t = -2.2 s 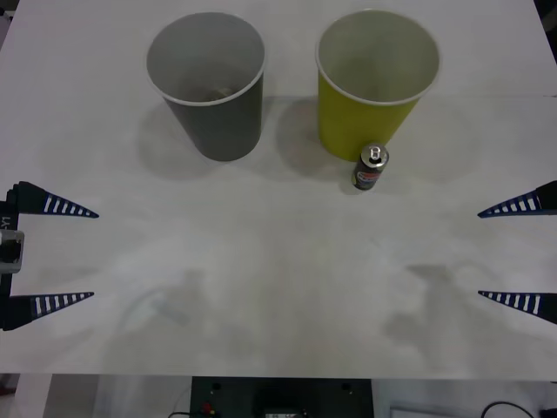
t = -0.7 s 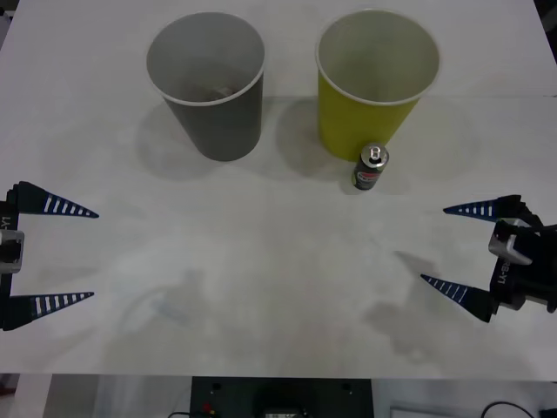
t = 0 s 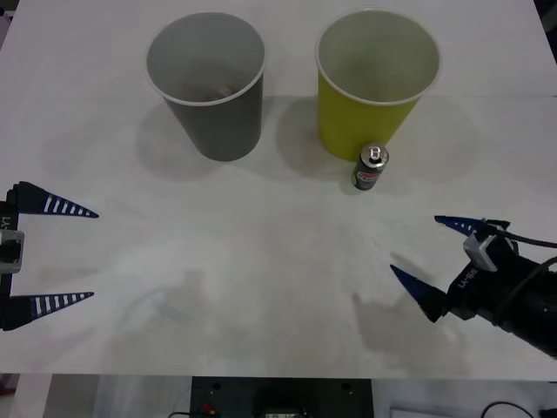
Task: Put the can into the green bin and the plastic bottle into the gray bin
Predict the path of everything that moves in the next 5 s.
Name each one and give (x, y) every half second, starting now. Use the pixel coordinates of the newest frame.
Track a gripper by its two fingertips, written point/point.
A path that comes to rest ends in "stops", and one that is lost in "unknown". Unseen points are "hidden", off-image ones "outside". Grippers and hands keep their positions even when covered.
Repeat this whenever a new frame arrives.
robot's right gripper: (395, 265)/(436, 220) (381, 254)/(428, 221) (370, 246)/(418, 223) (361, 229)/(409, 213) (348, 208)/(397, 199) (343, 189)/(392, 183) (339, 174)/(388, 170) (339, 164)/(388, 160) (347, 159)/(380, 157) (363, 158)/(367, 158) (361, 158)/(365, 158)

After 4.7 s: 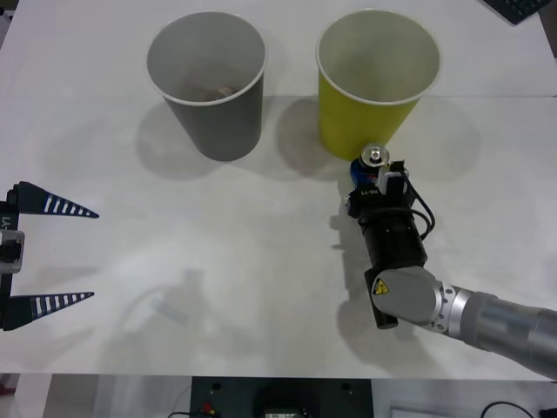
black Pepsi can: (371, 167) (374, 171) (378, 176) (396, 178) (418, 172) (449, 146) (481, 119) (477, 69) (438, 30) (396, 24) (375, 74)
robot's right gripper: (363, 159)/(367, 158) (361, 160)/(365, 159) (367, 170)/(370, 167) (376, 173)/(379, 170) (404, 177)/(406, 174) (433, 161)/(437, 158) (461, 123)/(465, 121) (457, 72)/(461, 69) (424, 33)/(428, 30) (384, 28)/(388, 25) (377, 35)/(401, 14)

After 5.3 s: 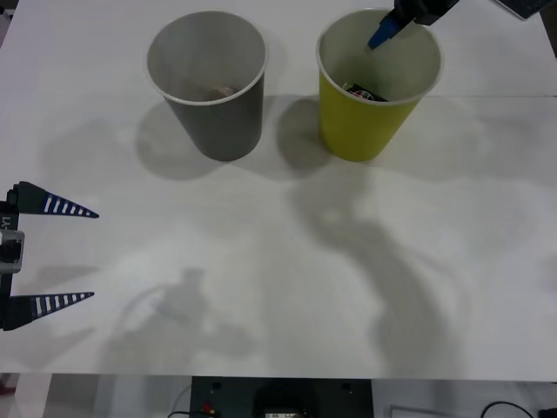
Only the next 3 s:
robot's right gripper: (375, 38)/(416, 2) (409, 45)/(450, 1) (433, 96)/(466, 42) (460, 155)/(480, 92) (482, 215)/(486, 146) (488, 250)/(486, 180) (485, 270)/(484, 200)

